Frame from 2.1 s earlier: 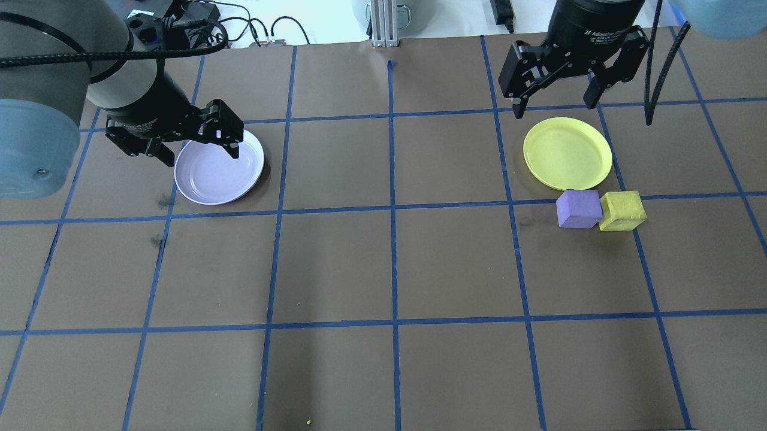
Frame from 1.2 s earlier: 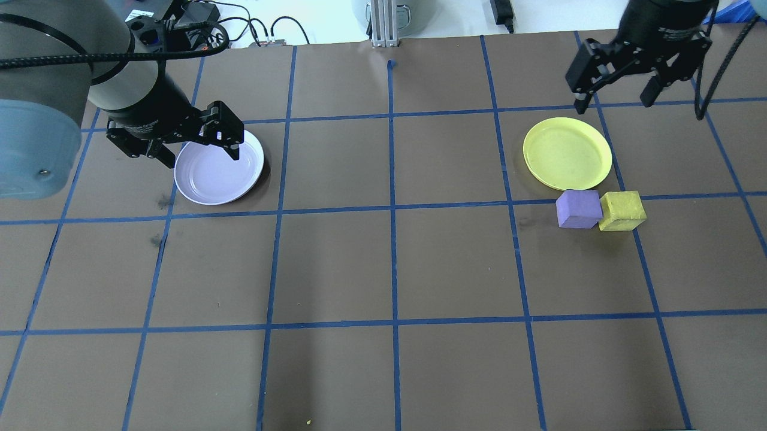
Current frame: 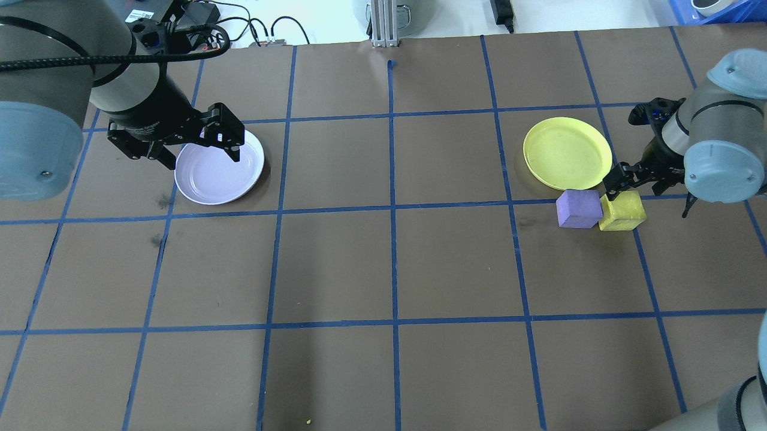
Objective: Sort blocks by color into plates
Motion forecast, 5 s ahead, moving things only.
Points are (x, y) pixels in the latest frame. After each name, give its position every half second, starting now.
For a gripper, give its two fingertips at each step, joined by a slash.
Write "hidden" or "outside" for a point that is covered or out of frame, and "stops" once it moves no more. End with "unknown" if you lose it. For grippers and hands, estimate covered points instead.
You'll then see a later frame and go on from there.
yellow block: (622, 211) (622, 211) (622, 211) (625, 208) (631, 202) (622, 163) (582, 139) (574, 141) (567, 145) stops
robot's right gripper: (611, 197)/(655, 193) (609, 200)/(652, 196) (610, 201)/(650, 197) (615, 208)/(635, 206) (619, 204)/(640, 202) (619, 156)/(641, 155) (566, 131)/(598, 131) (556, 132)/(599, 131) (558, 143)/(602, 144) (558, 181)/(603, 180) (561, 209)/(589, 209)

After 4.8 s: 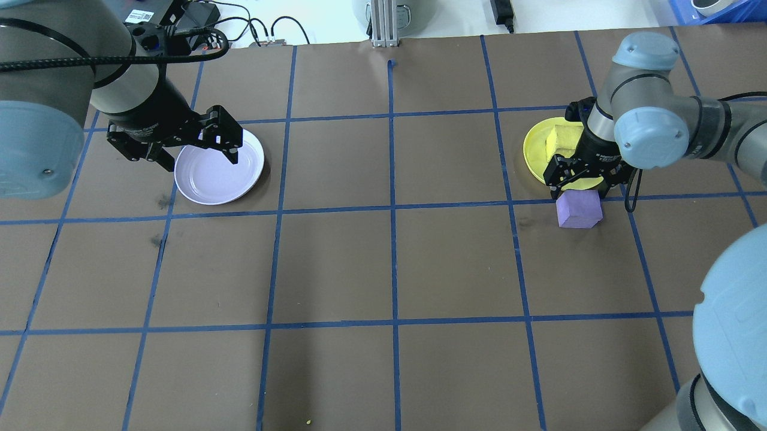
purple block: (579, 208) (577, 209) (567, 209) (473, 219) (378, 231) (344, 244) stops
robot's left gripper: (174, 166)/(233, 158) (174, 165)/(233, 158) (174, 166)/(233, 159) (174, 166)/(233, 159) (174, 166)/(233, 159) (174, 166)/(233, 159) (174, 166)/(233, 159) (174, 166)/(233, 159) (179, 171)/(238, 162) (214, 192)/(272, 179) (253, 209)/(310, 197)
robot's right gripper: (557, 198)/(597, 197) (563, 214)/(585, 214) (555, 212)/(576, 213) (462, 221)/(486, 222) (361, 233)/(387, 233) (329, 247)/(358, 247) (320, 245)/(367, 245) (321, 245)/(368, 245) (353, 221)/(402, 223) (467, 158)/(523, 163) (518, 134)/(582, 140)

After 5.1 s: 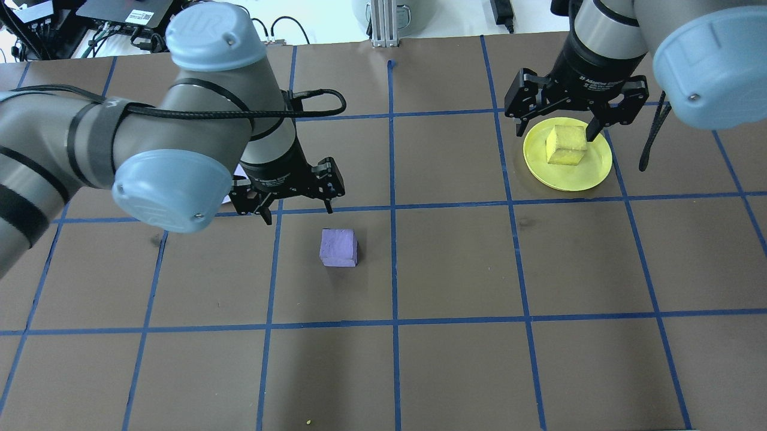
purple block: (339, 248) (339, 248) (339, 248) (339, 248) (339, 248) (339, 248) (340, 247) (337, 244) (298, 220) (229, 166) (206, 145)
robot's left gripper: (270, 218)/(326, 208) (296, 239)/(348, 232) (309, 247)/(358, 244) (313, 244)/(361, 245) (316, 244)/(362, 248) (319, 241)/(362, 246) (342, 248)/(342, 248) (343, 240)/(343, 240) (300, 218)/(300, 218) (230, 160)/(230, 160) (205, 140)/(205, 140)

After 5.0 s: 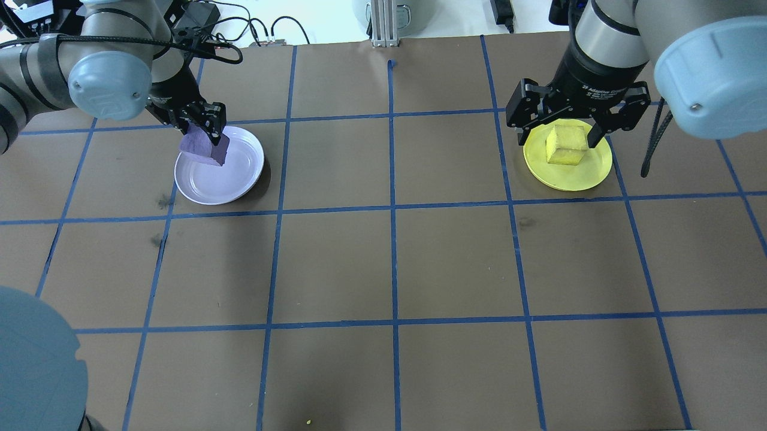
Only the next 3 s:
purple block: (205, 144) (207, 151) (211, 162) (203, 155) stops
robot's left gripper: (204, 140)/(204, 140) (182, 138)/(220, 145) (179, 139)/(218, 147) (175, 128)/(219, 134) (208, 119)/(260, 120) (182, 119)/(244, 119) (166, 140)/(229, 143)

